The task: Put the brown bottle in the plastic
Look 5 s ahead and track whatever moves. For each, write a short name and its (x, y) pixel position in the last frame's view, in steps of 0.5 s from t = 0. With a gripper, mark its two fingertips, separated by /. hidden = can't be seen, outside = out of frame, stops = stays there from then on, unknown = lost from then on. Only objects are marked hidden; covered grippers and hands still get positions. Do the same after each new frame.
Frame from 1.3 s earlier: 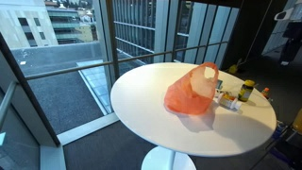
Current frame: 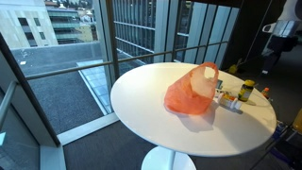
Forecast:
brown bottle with yellow cap: (246, 91) (246, 91) (246, 91) (246, 91) (246, 91) (244, 87) (237, 75) (229, 64) (220, 61) (213, 61) (205, 69)
gripper: (267, 73)/(263, 79) (264, 75)/(259, 80) (259, 76)/(253, 82) (252, 79)/(247, 84) (248, 83)/(246, 86) (247, 79)/(245, 82) (241, 67)/(238, 70) (231, 55)/(229, 58) (223, 49)/(221, 52) (216, 51)/(214, 54) (207, 59)/(205, 63)

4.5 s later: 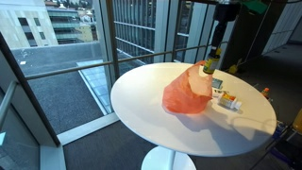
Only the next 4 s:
brown bottle with yellow cap: (212, 61) (205, 70) (201, 79) (197, 84) (195, 87) (194, 90) stops
gripper: (215, 51)/(213, 55) (207, 60)/(205, 63) (202, 70)/(200, 73) (199, 74)/(197, 78) (195, 79)/(193, 82) (195, 81)/(193, 85) (198, 75)/(194, 81) (212, 64)/(207, 70) (231, 56)/(225, 62)

